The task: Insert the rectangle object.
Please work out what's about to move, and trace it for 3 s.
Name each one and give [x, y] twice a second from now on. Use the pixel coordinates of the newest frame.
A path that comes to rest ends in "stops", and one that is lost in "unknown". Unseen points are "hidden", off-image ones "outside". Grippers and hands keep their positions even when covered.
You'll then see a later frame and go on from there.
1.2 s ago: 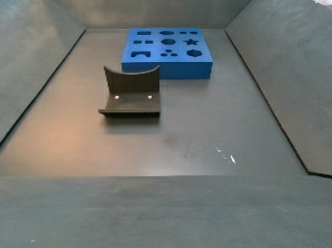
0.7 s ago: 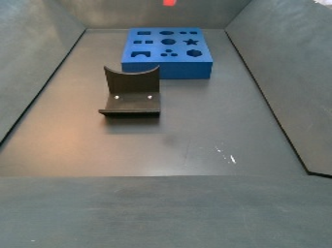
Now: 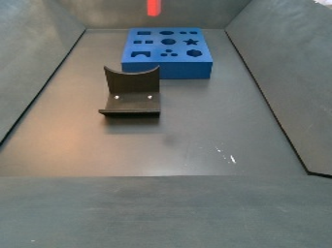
red rectangular peg: [154, 5] [147, 7] [145, 9] [143, 11] [142, 13] [144, 15] [146, 16]

